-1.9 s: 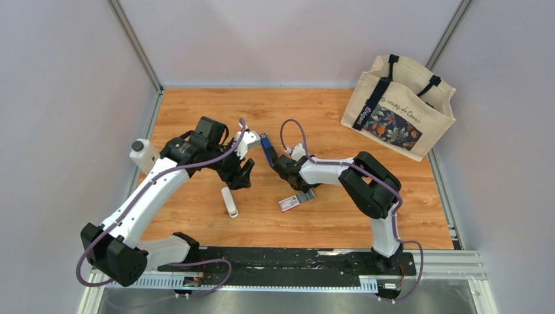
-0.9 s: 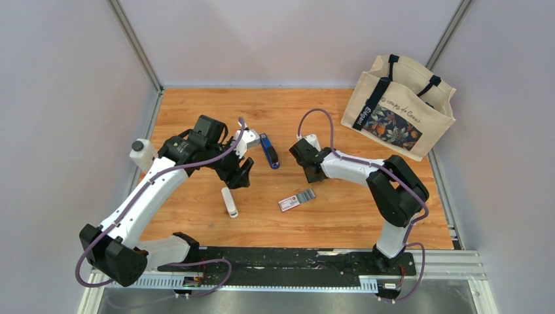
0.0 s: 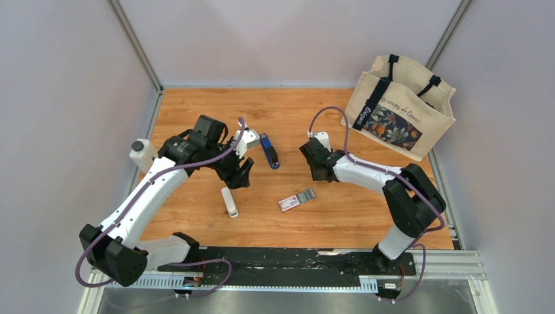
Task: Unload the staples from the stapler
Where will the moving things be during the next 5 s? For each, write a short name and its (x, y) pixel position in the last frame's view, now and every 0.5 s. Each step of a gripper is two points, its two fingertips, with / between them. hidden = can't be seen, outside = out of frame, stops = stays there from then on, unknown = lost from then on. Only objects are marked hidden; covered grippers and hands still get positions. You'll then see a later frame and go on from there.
robot's right gripper: (320, 174)/(329, 172) (321, 172)/(330, 171) (323, 174)/(331, 173) (324, 174)/(330, 173) (326, 173)/(327, 173) (315, 185)/(317, 185) (307, 191)/(308, 191) stops

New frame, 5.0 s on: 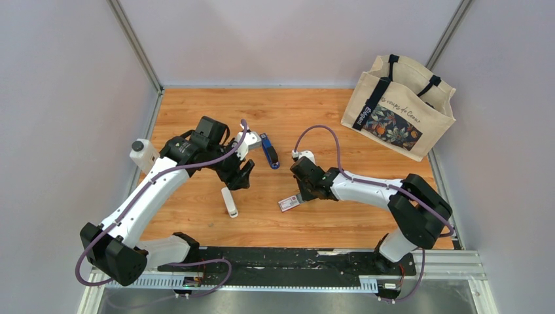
robot's left gripper: (240, 172)/(249, 186) (240, 172)/(249, 186) (242, 174)/(250, 188) (257, 185)/(261, 199) (266, 187)/(269, 202) (274, 192)/(275, 208) stops
robot's right gripper: (305, 194)/(306, 194) (303, 195)/(308, 193) (302, 189)/(307, 188) (320, 189)/(323, 189) (313, 191)/(315, 191) (312, 191)/(314, 192) (311, 192)/(312, 192) (307, 195)/(308, 196) (299, 200)/(301, 200) (297, 200)/(299, 201) (303, 198)/(306, 199)

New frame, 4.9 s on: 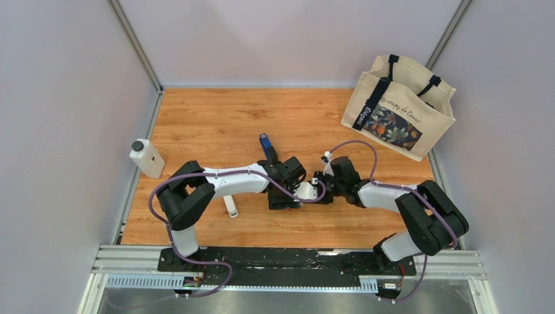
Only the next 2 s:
robot's left gripper: (278, 193)/(278, 207) (275, 191)/(276, 208) (290, 192)/(291, 210) (274, 176)/(278, 194) (228, 158)/(240, 176)
robot's right gripper: (301, 199)/(304, 200) (307, 201)/(311, 202) (307, 206)/(313, 208) (304, 195)/(322, 199) (303, 174)/(322, 175)

